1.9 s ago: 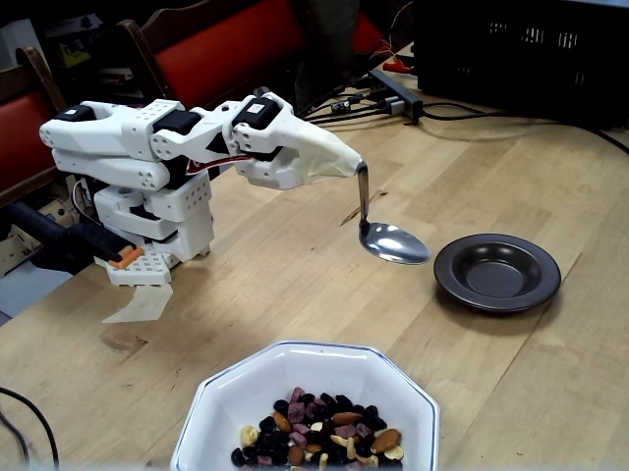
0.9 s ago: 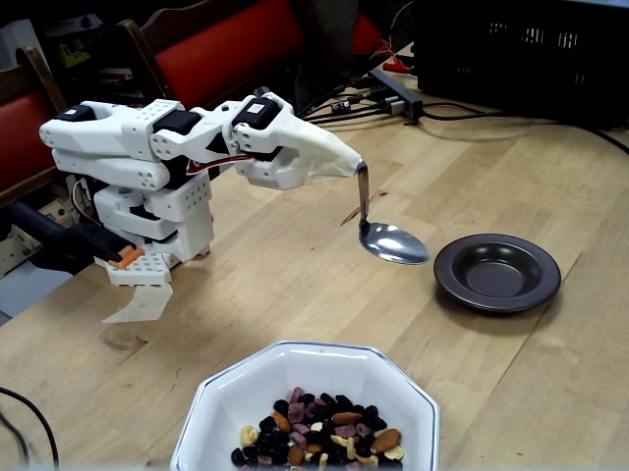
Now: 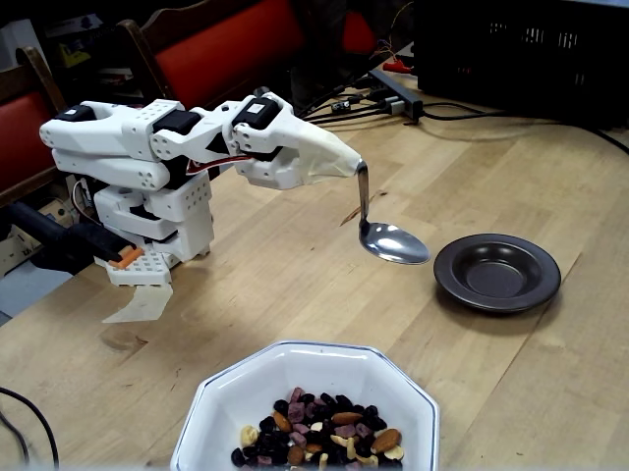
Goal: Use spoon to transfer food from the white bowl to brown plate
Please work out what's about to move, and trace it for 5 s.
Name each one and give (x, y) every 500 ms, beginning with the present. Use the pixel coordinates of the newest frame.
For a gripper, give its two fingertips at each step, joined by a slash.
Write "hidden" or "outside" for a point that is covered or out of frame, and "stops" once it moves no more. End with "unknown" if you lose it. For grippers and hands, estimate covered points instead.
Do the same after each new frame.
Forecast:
bent metal spoon: (386, 231) (386, 231) (386, 231) (386, 231) (386, 231) (386, 204) (373, 211) (335, 254) (291, 287) (276, 345) (279, 391)
gripper: (358, 160)/(357, 158) (358, 160)/(357, 158) (358, 160)/(357, 158) (358, 160)/(357, 158) (358, 160)/(357, 159) (351, 122)/(350, 120) (357, 122)/(357, 121) (345, 161)/(345, 160) (257, 209)/(256, 207) (265, 289)/(264, 289) (273, 341)/(273, 341)

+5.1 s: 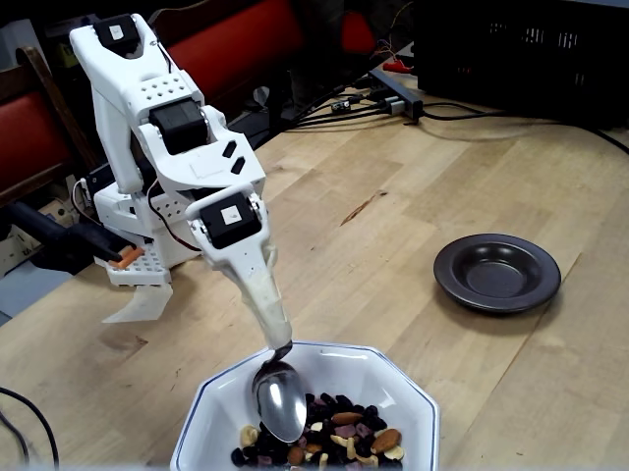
bent metal spoon: (279, 395) (306, 416) (297, 421) (296, 421) (296, 424) (295, 430) (294, 429) (302, 431) (315, 437) (321, 444) (349, 434)
gripper: (274, 347)/(273, 346) (290, 354)/(290, 353) (285, 364)/(284, 363) (284, 365)/(284, 365) (284, 369)/(284, 368) (280, 375)/(279, 374) (276, 374)/(276, 373) (309, 358)/(309, 358) (332, 376)/(332, 376) (336, 378)/(336, 377) (341, 365)/(340, 364)

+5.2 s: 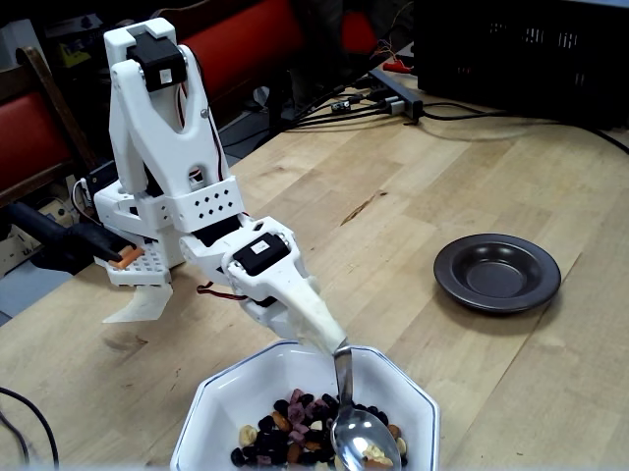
bent metal spoon: (361, 431) (355, 434) (355, 434) (360, 407) (359, 384) (351, 362) (349, 330) (362, 286) (419, 241) (452, 204) (468, 169)
brown almond: (378, 465) (371, 468) (371, 468) (375, 443) (377, 419) (370, 397) (367, 363) (381, 317) (441, 268) (475, 227) (491, 187)
pale nut piece: (375, 454) (368, 456) (368, 456) (374, 432) (374, 408) (366, 386) (364, 353) (377, 307) (433, 263) (465, 223) (479, 184)
gripper: (354, 351)/(353, 350) (351, 355)/(350, 354) (351, 355)/(350, 354) (351, 336)/(349, 335) (348, 302)/(346, 300) (345, 280)/(344, 278) (326, 230)/(325, 229) (344, 195)/(343, 193) (402, 161)/(401, 160) (431, 132)/(430, 130) (448, 99)/(448, 98)

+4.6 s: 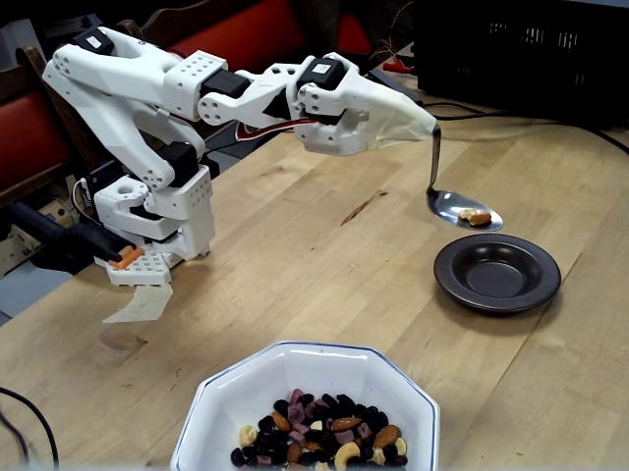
bent metal spoon: (457, 197) (471, 162) (472, 152) (473, 144) (471, 176) (470, 181) (474, 196) (479, 212) (482, 222) (476, 235) (473, 250)
brown almond: (481, 219) (493, 180) (494, 168) (494, 159) (489, 192) (488, 198) (493, 214) (498, 230) (501, 239) (497, 254) (501, 270)
pale nut piece: (471, 215) (482, 177) (482, 166) (483, 157) (479, 189) (478, 195) (483, 211) (487, 226) (490, 235) (486, 250) (490, 266)
gripper: (436, 125)/(435, 124) (450, 94)/(450, 93) (452, 76)/(452, 75) (452, 76)/(452, 75) (459, 108)/(459, 106) (460, 112)/(460, 111) (476, 131)/(476, 130) (478, 151)/(479, 150) (478, 161)/(478, 160) (478, 169)/(478, 168) (474, 199)/(475, 198)

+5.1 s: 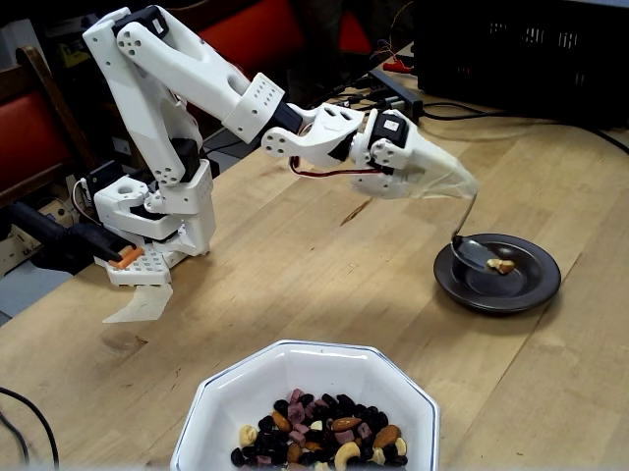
bent metal spoon: (477, 247) (485, 242) (488, 240) (488, 240) (489, 240) (490, 237) stops
brown almond: (506, 267) (517, 261) (521, 260) (521, 260) (521, 259) (523, 256) (486, 270) (477, 275) stops
pale nut piece: (495, 264) (505, 258) (509, 258) (509, 258) (509, 257) (511, 254) (511, 244) (513, 246) (514, 247) (516, 249) (487, 263)
gripper: (477, 194)/(478, 193) (484, 177)/(485, 176) (484, 178)/(485, 177) (484, 178)/(485, 177) (484, 178)/(485, 177) (484, 179)/(485, 178) (484, 164)/(485, 163) stops

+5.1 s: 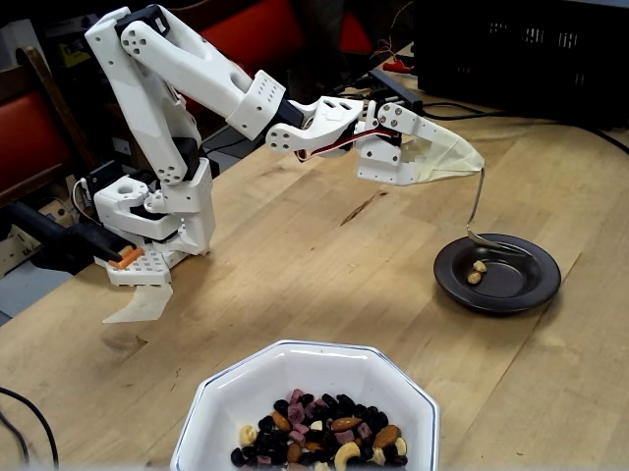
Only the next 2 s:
bent metal spoon: (490, 234) (490, 236) (476, 235) (444, 211) (424, 204)
gripper: (485, 166)/(485, 164) (485, 168)/(485, 167) (469, 147)/(469, 145) (410, 145)/(410, 143) (386, 158)/(386, 156)

